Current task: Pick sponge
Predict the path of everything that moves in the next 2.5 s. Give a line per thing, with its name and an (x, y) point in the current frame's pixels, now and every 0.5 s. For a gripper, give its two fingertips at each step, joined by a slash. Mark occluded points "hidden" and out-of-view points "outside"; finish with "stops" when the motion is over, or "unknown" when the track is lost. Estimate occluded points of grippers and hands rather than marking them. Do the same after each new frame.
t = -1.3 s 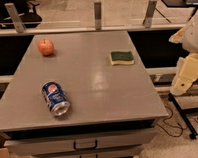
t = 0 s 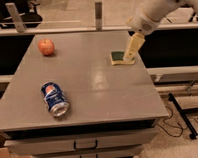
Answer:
green and yellow sponge: (122, 58) (122, 58) (122, 58) (122, 58) (122, 56) (121, 51)
robot gripper: (126, 60)/(126, 23) (123, 59)/(124, 29) (122, 62)/(124, 37) (122, 65)/(124, 48) (122, 63)/(122, 52) (121, 57)/(121, 46)

